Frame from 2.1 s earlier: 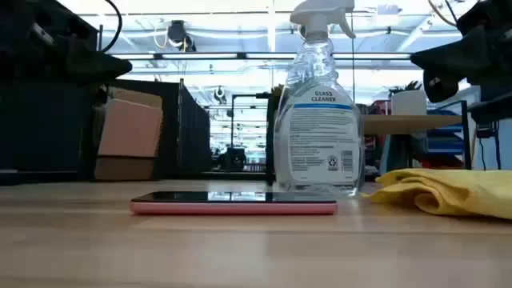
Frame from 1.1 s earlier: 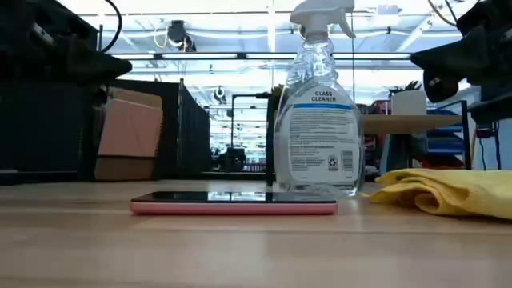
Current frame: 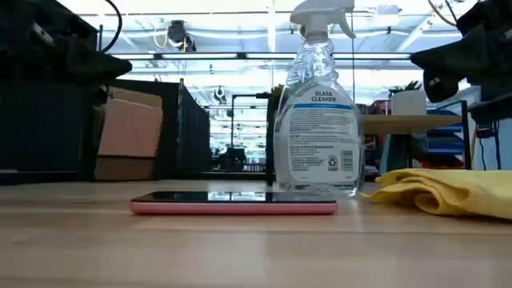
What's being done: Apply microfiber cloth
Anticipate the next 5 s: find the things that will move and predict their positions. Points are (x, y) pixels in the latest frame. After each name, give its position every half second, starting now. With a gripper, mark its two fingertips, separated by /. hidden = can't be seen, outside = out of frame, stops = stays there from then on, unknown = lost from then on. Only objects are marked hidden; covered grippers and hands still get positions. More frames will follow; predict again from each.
left gripper: (132, 66)/(130, 64) (132, 66)/(130, 64) (132, 66)/(130, 64) (132, 66)/(130, 64) (132, 66)/(130, 64) (132, 66)/(130, 64) (134, 66)/(131, 63) (137, 68)/(134, 65) (148, 80)/(147, 76) (132, 121)/(135, 117) (142, 156)/(152, 148)
right gripper: (410, 58)/(413, 56) (410, 58)/(413, 56) (410, 58)/(413, 56) (410, 58)/(413, 56) (410, 58)/(413, 56) (410, 58)/(413, 56) (410, 58)/(413, 56) (411, 57)/(413, 55) (413, 51)/(416, 48) (424, 41)/(427, 38) (436, 61)/(439, 58)

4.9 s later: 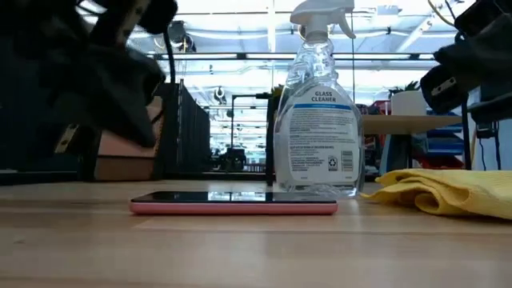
pink smartphone: (234, 203) (234, 203) (234, 203) (236, 203) (229, 198) (219, 183) (213, 162) (222, 117) (253, 39) (293, 22) (334, 21)
left gripper: (146, 146)/(153, 142) (125, 194)/(146, 172) (127, 198)/(156, 177) (141, 201)/(168, 179) (150, 204)/(176, 178) (154, 195)/(176, 171) (155, 171)/(167, 156) (164, 124)/(171, 113) (186, 41)/(195, 31) (197, 19)/(206, 11) (206, 13)/(213, 7)
right gripper: (434, 56)/(437, 53) (445, 83)/(448, 78) (389, 136)/(392, 130) (353, 187)/(350, 178) (329, 208)/(324, 198) (321, 193)/(317, 184) (327, 157)/(323, 151) (323, 108)/(322, 106) (303, 39)/(310, 44) (338, 21)/(343, 24) (387, 16)/(388, 13)

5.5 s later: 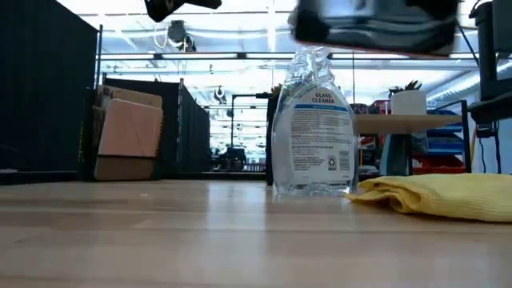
pink smartphone: (376, 20) (434, 114) (404, 127) (382, 116) (391, 102) (390, 99) (390, 98) stops
clear glass cleaner spray bottle: (315, 110) (315, 110) (316, 107) (322, 98) stops
left gripper: (214, 7)/(220, 3) (241, 93)/(251, 89) (275, 122)/(290, 114) (274, 109)/(287, 104) (242, 1)/(250, 0) outside outside outside (270, 3)/(270, 0) (276, 28)/(272, 0) (308, 21)/(306, 0)
right gripper: (436, 11)/(432, 3) (461, 98)/(465, 93) (429, 104)/(434, 100) (405, 93)/(410, 90) (418, 79)/(423, 76) (416, 78)/(422, 75) (418, 77)/(423, 74) (418, 77)/(423, 74) (418, 76)/(423, 73) stops

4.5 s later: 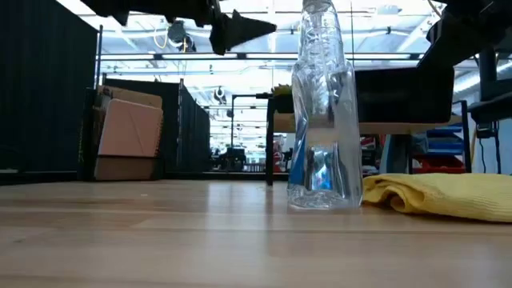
pink smartphone: (387, 95) (387, 95) (386, 94) (385, 92) (367, 80) (348, 65) (324, 41) (309, 27) (325, 39) (351, 62) (379, 69)
clear glass cleaner spray bottle: (325, 96) (325, 96) (325, 95) (326, 94) (327, 95) (328, 96) (328, 96) (327, 96) (318, 97) (305, 99) (305, 98)
left gripper: (276, 28)/(272, 0) (308, 21)/(306, 0) (315, 19)/(314, 0) (322, 17)/(322, 0) (322, 19)/(323, 0) (321, 20)/(324, 0) (320, 22)/(322, 0) (318, 22)/(320, 0) (311, 18)/(312, 0) (299, 13)/(298, 0) (280, 15)/(279, 0)
right gripper: (416, 73)/(422, 70) (416, 73)/(422, 70) (414, 71)/(420, 68) (413, 70)/(418, 66) (394, 61)/(400, 59) (374, 51)/(380, 49) (349, 31)/(354, 29) (333, 20)/(338, 17) (351, 30)/(356, 28) (378, 49)/(383, 46) (401, 55)/(407, 54)

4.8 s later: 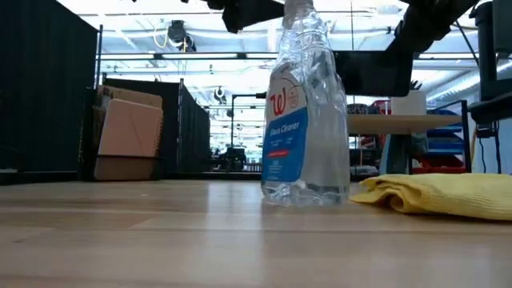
pink smartphone: (359, 73) (409, 63) (456, 44) (359, 78) (320, 114) (293, 182) (289, 212) (293, 225) (298, 227) (300, 227) (307, 225)
yellow microfiber cloth: (442, 197) (442, 197) (442, 197) (442, 197) (442, 197) (442, 197) (442, 197) (441, 198) (447, 184) (453, 156) (403, 171)
left gripper: (298, 6)/(294, 0) (255, 27)/(255, 0) (216, 46)/(219, 0) (187, 38)/(190, 23) (165, 72)/(168, 66) (157, 97)/(163, 91) (172, 116)/(178, 110) (190, 156)/(197, 151) (193, 195)/(206, 186) (181, 187)/(202, 176) (184, 202)/(205, 190)
right gripper: (385, 58)/(390, 56) (424, 50)/(431, 50) (462, 27)/(472, 32) (402, 51)/(412, 62) (368, 78)/(378, 92) (332, 140)/(345, 153) (366, 137)/(370, 133) (435, 158)/(419, 143) (489, 182)/(459, 171) (470, 134)/(452, 129) (403, 162)/(389, 155)

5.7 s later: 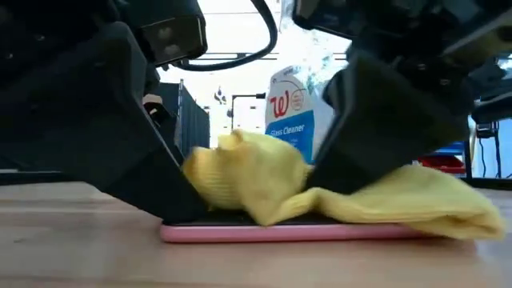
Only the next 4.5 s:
pink smartphone: (317, 221) (320, 221) (323, 222) (329, 222) (342, 223) (349, 223) stops
yellow microfiber cloth: (334, 191) (314, 168) (294, 144) (334, 119) (328, 128) (310, 183) (420, 182) (298, 122) (292, 186) (404, 180)
left gripper: (188, 224)/(208, 210) (173, 229)/(198, 207) (158, 234)/(189, 204) (160, 200)/(192, 190) (230, 146)/(239, 138) (226, 218)/(235, 208) (218, 214)/(230, 202) (216, 214)/(228, 202) (213, 215)/(225, 204) (218, 214)/(230, 202)
right gripper: (308, 201)/(302, 192) (293, 168)/(288, 160) (278, 136)/(274, 128) (325, 92)/(320, 85) (308, 99)/(303, 93) (276, 200)/(270, 191) (464, 203)/(446, 194) (262, 96)/(258, 90) (238, 205)/(232, 194) (422, 202)/(410, 192)

